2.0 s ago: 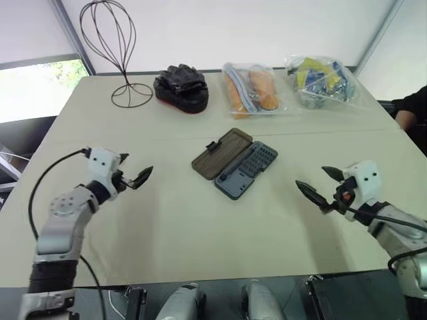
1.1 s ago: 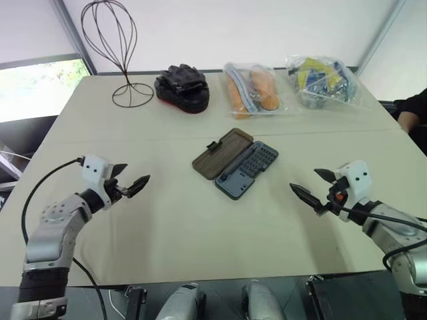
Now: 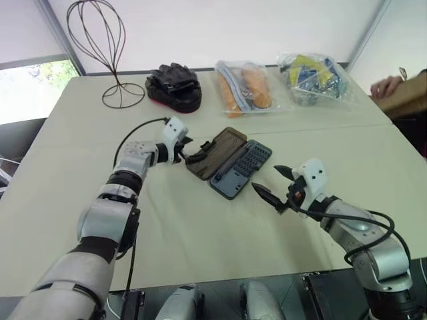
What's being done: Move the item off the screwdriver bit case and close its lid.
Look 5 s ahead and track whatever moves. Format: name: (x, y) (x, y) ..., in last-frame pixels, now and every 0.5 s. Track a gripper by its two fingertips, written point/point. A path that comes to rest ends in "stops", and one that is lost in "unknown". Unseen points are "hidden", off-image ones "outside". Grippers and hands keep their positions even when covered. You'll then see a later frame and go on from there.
screwdriver bit case with translucent lid: (229, 163) (225, 162) (228, 176) (226, 191) (226, 191) (226, 192) (226, 192) (226, 191) (226, 191) (226, 192) (224, 195)
left gripper: (207, 154)/(193, 139) (195, 157)/(195, 154) (196, 163)/(196, 159) (202, 162)/(202, 159) (202, 169)/(203, 155) (202, 176)/(204, 152) (201, 183)/(201, 165) (198, 200)/(198, 193) (199, 207)/(199, 204) stops
right gripper: (252, 183)/(274, 167) (255, 179)/(280, 164) (256, 182)/(280, 165) (267, 202)/(286, 178) (265, 201)/(284, 177) (263, 200)/(283, 177) (258, 186)/(277, 164) (249, 163)/(267, 143) (243, 160)/(258, 142) (239, 166)/(250, 147) (233, 172)/(240, 150)

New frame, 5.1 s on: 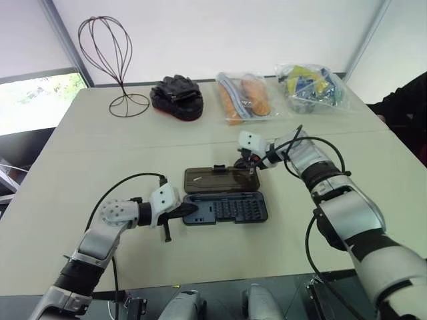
screwdriver bit case with translucent lid: (224, 196) (224, 196) (224, 196) (222, 196) (223, 188) (221, 183) (219, 181) (218, 184) (220, 187) (226, 198) (229, 197)
left gripper: (198, 209)/(198, 207) (198, 207)/(198, 205) (197, 206)/(197, 203) (194, 209)/(194, 207) (197, 209)/(197, 207) (193, 173)/(193, 170) (192, 157)/(192, 154) (194, 167)/(194, 164) (197, 173)/(198, 170) (207, 203)/(208, 200) (217, 161)/(216, 159)
right gripper: (232, 173)/(238, 150) (232, 173)/(239, 152) (232, 174)/(239, 156) (231, 175)/(233, 165) (231, 159)/(231, 156) (234, 154)/(234, 151) (232, 151)/(233, 148) (231, 153)/(232, 144) (246, 165)/(251, 136) (255, 173)/(269, 146) (233, 207)/(235, 200)

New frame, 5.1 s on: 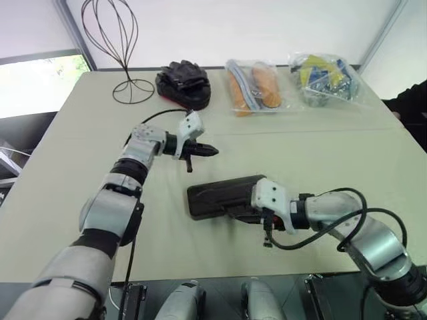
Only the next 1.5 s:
left gripper: (219, 153)/(218, 151) (225, 164)/(224, 162) (224, 177)/(224, 175) (224, 180)/(225, 177)

